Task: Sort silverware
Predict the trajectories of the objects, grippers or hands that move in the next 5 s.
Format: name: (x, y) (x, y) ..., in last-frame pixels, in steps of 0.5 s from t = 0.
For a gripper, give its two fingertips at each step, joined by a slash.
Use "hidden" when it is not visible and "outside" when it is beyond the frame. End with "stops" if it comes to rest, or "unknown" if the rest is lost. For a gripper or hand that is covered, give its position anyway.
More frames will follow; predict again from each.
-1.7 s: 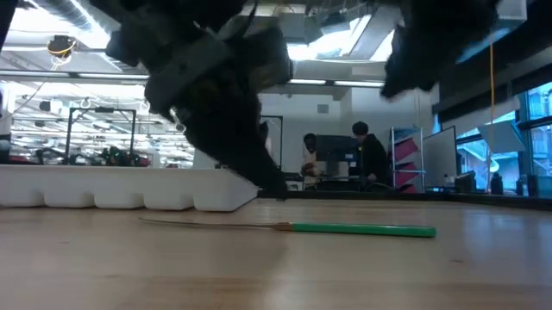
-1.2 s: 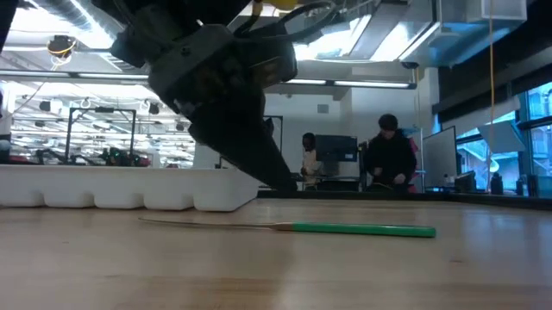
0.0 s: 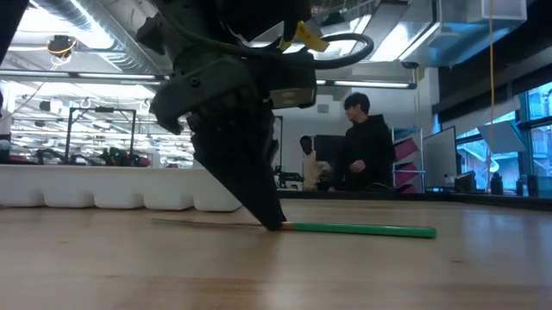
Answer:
green-handled knife: (294, 226) (276, 225) (261, 223) (254, 223) stops
robot's left gripper: (263, 241)/(260, 243) (250, 244)/(250, 245) (262, 230)/(262, 230) (265, 229)/(265, 229) (267, 228)/(267, 228) (267, 228)/(267, 228) (269, 228)/(269, 227) (291, 217)/(292, 217) (296, 218)/(299, 213) (303, 213)/(305, 209) (310, 207)/(311, 204)
robot's right gripper: outside (441, 49)/(441, 50) (430, 121)/(430, 122) (405, 156)/(405, 157) (374, 175)/(367, 180) (388, 230)/(373, 223) (387, 239)/(375, 233) (390, 245)/(381, 240) (400, 246)/(391, 245) (412, 248)/(402, 249) (422, 250)/(410, 252)

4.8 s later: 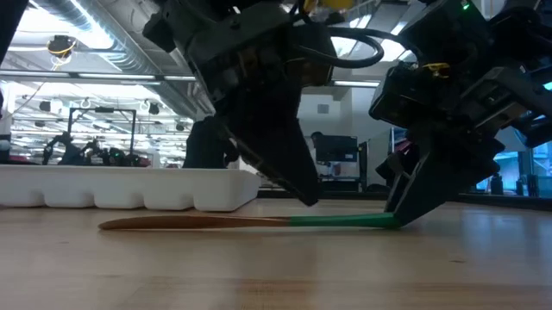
green-handled knife: (251, 221) (258, 220) (266, 219) (265, 219) (250, 194) (234, 107) (195, 133) hidden hidden hidden hidden
robot's left gripper: (314, 200)/(317, 195) (294, 230)/(293, 234) (288, 232)/(288, 233) (288, 230)/(288, 231) (293, 196)/(294, 195) (284, 90)/(285, 89) (214, 140)/(215, 140) (205, 175)/(207, 174) (200, 184)/(210, 182) (208, 97)/(218, 89) (152, 59)/(154, 47)
robot's right gripper: (421, 250)/(410, 252) (417, 247)/(406, 249) (404, 230)/(392, 234) (387, 167)/(373, 178) (413, 88)/(402, 101) outside/(415, 2) (447, 12)/(440, 26) (451, 26)/(444, 37) (457, 16)/(449, 28) (471, 3)/(461, 17) (466, 34)/(464, 44)

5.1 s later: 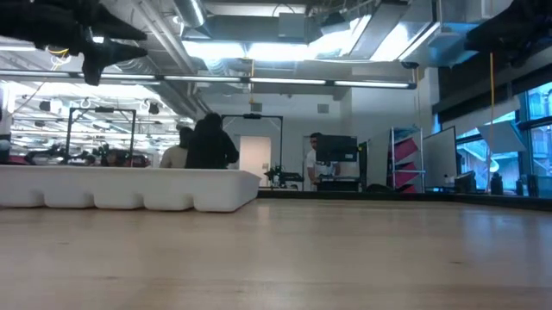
robot's left gripper: (149, 55)/(149, 41) (148, 57)/(146, 47) (151, 88)/(150, 79) stops
robot's right gripper: (466, 36)/(464, 46) (451, 69)/(452, 79) (440, 106)/(441, 116) (442, 110)/(441, 117) stops

